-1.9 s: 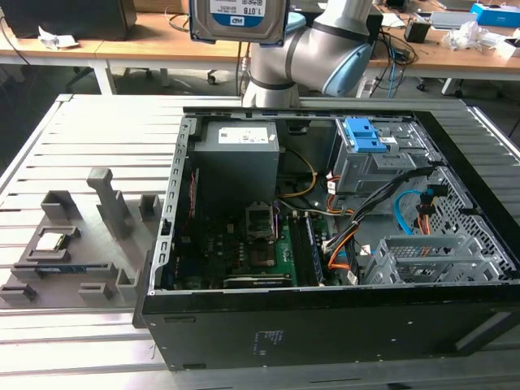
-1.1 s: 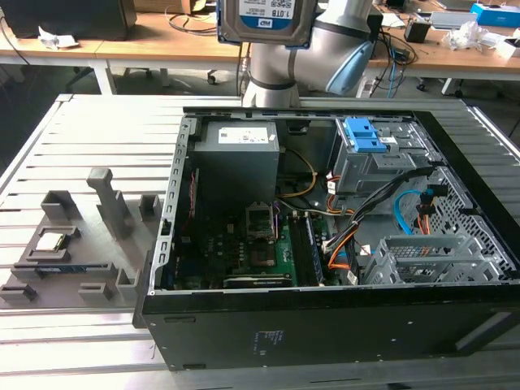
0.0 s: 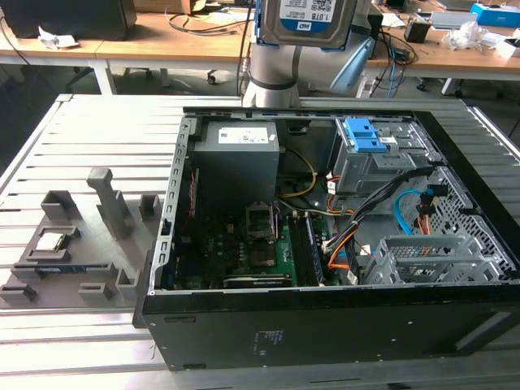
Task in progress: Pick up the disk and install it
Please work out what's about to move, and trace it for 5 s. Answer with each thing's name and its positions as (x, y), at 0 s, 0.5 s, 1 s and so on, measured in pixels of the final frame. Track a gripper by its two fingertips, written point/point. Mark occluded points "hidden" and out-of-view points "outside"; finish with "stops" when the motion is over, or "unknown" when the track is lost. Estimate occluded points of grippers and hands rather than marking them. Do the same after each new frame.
hard disk in blue caddy: (305, 16) (323, 16) (357, 17) (369, 18) (376, 19) (384, 21) (385, 22) (383, 21) stops

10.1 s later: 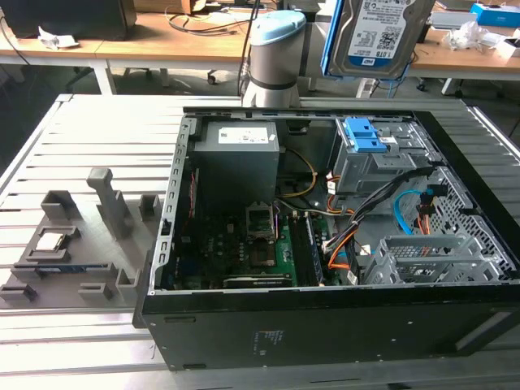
hard disk in blue caddy: (376, 31) (377, 32) (377, 33) (378, 34) (381, 36) (386, 39) (390, 41) (394, 43) (401, 52) (409, 63) (418, 74)
black robot gripper: outside outside outside outside outside outside outside (388, 19)/(383, 8) (395, 30)/(391, 18) (405, 44)/(399, 31) (414, 57)/(408, 44)

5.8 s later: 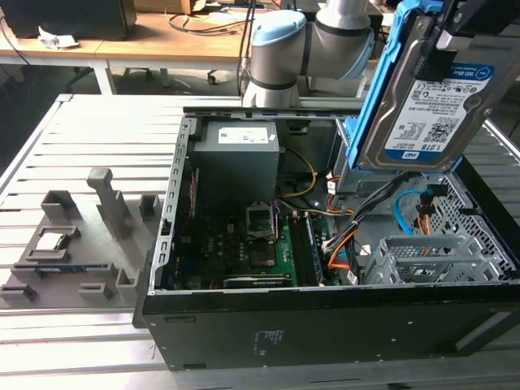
hard disk in blue caddy: (431, 91) (435, 99) (439, 108) (444, 116) (456, 128) (463, 141) (466, 155) (470, 162) (469, 163) (469, 166) (470, 174)
black robot gripper: (430, 79)/(422, 64) (435, 89)/(428, 73) (441, 98)/(433, 83) (446, 108)/(438, 92) (460, 121)/(451, 105) (469, 136)/(460, 119) (474, 150)/(466, 133) (479, 158)/(470, 141) (476, 161)/(467, 144) (475, 166)/(466, 149) (477, 174)/(468, 156)

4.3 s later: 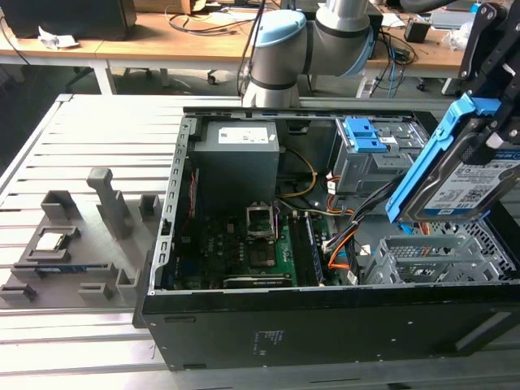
hard disk in blue caddy: (468, 163) (470, 171) (471, 179) (469, 183) (468, 188) (466, 192) (464, 196) (458, 204) (451, 214) (443, 223) (439, 231)
black robot gripper: (474, 163)/(466, 146) (477, 171)/(468, 154) (479, 178)/(470, 161) (477, 182)/(468, 165) (475, 187)/(466, 170) (473, 191)/(464, 174) (471, 196)/(462, 179) (466, 204)/(457, 187) (457, 215)/(449, 198) (450, 226)/(442, 209) (444, 234)/(437, 217)

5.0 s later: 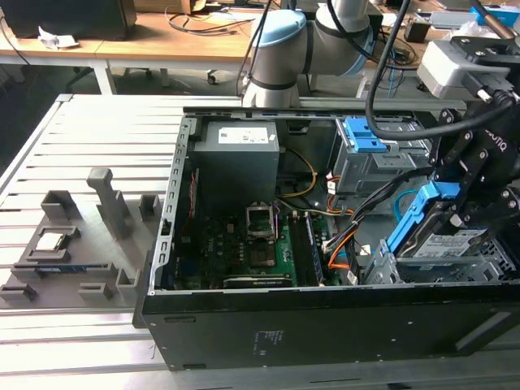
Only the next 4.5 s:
hard disk in blue caddy: (439, 231) (431, 243) (424, 254) (422, 258) (421, 262) (419, 266) stops
black robot gripper: (444, 234)/(437, 217) (442, 238)/(430, 214) (441, 241)/(426, 211) (442, 237)/(430, 214) (443, 234)/(433, 216) (444, 231)/(437, 219) (449, 228)/(443, 220) (449, 215)/(443, 208) (444, 203)/(438, 196) (440, 194)/(435, 188)

